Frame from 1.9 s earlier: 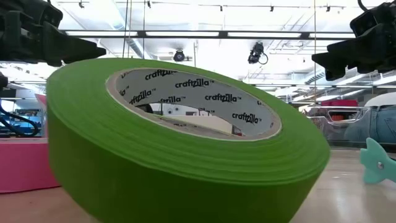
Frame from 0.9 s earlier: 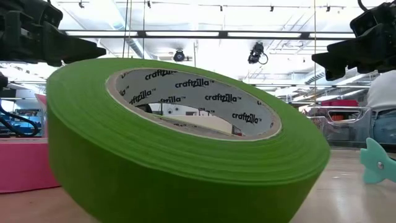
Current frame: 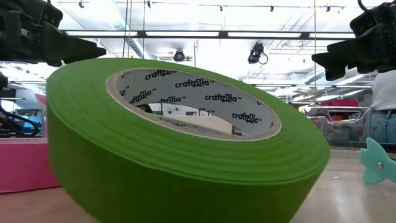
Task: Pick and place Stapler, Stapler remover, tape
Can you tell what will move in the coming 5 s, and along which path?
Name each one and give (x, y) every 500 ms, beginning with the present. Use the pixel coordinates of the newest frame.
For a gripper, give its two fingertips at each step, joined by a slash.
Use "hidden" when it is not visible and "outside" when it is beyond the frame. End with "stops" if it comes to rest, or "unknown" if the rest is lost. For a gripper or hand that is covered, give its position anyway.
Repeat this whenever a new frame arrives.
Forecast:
robot's left gripper: (104, 51)/(95, 46) (104, 51)/(95, 46) (104, 51)/(95, 46) (104, 51)/(95, 46) (104, 50)/(95, 46) (104, 38)/(96, 31) (104, 34)/(96, 26) stops
robot's right gripper: (327, 50)/(312, 59) (327, 50)/(312, 59) (316, 39)/(306, 51) (305, 29)/(298, 40) (257, 16)/(254, 22) (279, 75)/(281, 86) (284, 93)/(290, 105) (266, 85)/(271, 100) (267, 98)/(278, 112) (274, 123)/(287, 133) (271, 119)/(285, 131)

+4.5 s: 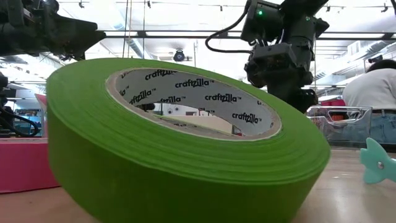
dark gray stapler: hidden hidden hidden hidden hidden (267, 94) (274, 93) (286, 90) (312, 102) (327, 118) (333, 130)
robot's right gripper: (274, 123)/(287, 133) (271, 119)/(285, 131) (275, 119)/(289, 130) (277, 133)/(291, 142) (284, 151)/(288, 152) (268, 110)/(272, 111) (270, 94)/(273, 94) (286, 92)/(291, 92) (315, 105)/(320, 105) (325, 120)/(331, 120) (332, 132)/(340, 131)

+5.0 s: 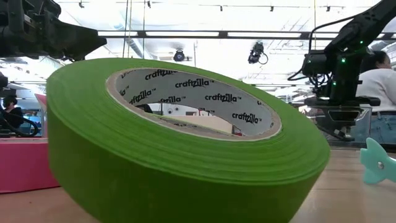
teal staple remover: (381, 164) (381, 164) (381, 164) (381, 164) (381, 164) (381, 164) (381, 164) (381, 164) (381, 164) (383, 164) (390, 164)
robot's right gripper: (332, 132)/(340, 131) (321, 126)/(338, 125) (312, 110)/(325, 111) (298, 79)/(308, 88) (286, 39)/(290, 59) (339, 37)/(335, 73) outside outside outside outside outside

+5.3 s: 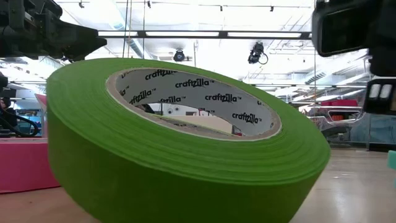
teal staple remover: (395, 164) (395, 164) (395, 164) (395, 164) (394, 164) (393, 166) (392, 165) (390, 163) (385, 162) (385, 162) (388, 161)
robot's right gripper: outside outside (365, 57)/(344, 99) outside/(374, 2) outside outside outside outside outside outside outside

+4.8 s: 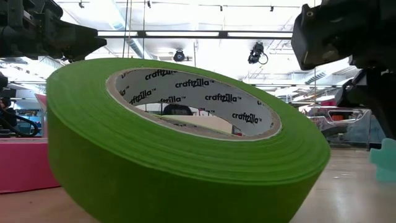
teal staple remover: (387, 161) (389, 161) (391, 162) (393, 162) (388, 162) (379, 161) (369, 161) (376, 157) (368, 125) hidden hidden
robot's right gripper: outside outside outside outside outside outside (388, 202)/(385, 198) (388, 183)/(388, 183) (360, 127)/(360, 127) (256, 96)/(257, 96) (208, 73)/(209, 73)

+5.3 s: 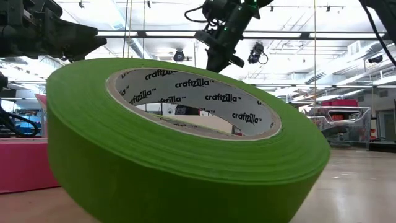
robot's left gripper: (104, 40)/(96, 31) (104, 40)/(96, 32) (104, 40)/(96, 31) (104, 40)/(96, 31) (104, 40)/(96, 32) (102, 39)/(92, 28) (106, 37)/(96, 24) (116, 48)/(110, 32) (79, 96)/(75, 83) (73, 103)/(71, 94) (60, 137)/(57, 134)
robot's right gripper: (206, 77)/(206, 77) (205, 78)/(207, 79) (200, 75)/(207, 78) (200, 82)/(205, 85) (196, 83)/(201, 86) (193, 70)/(197, 75) (208, 47)/(212, 54) (266, 41)/(268, 47) (294, 21)/(294, 27) (303, 7)/(303, 16) (298, 5)/(298, 14)

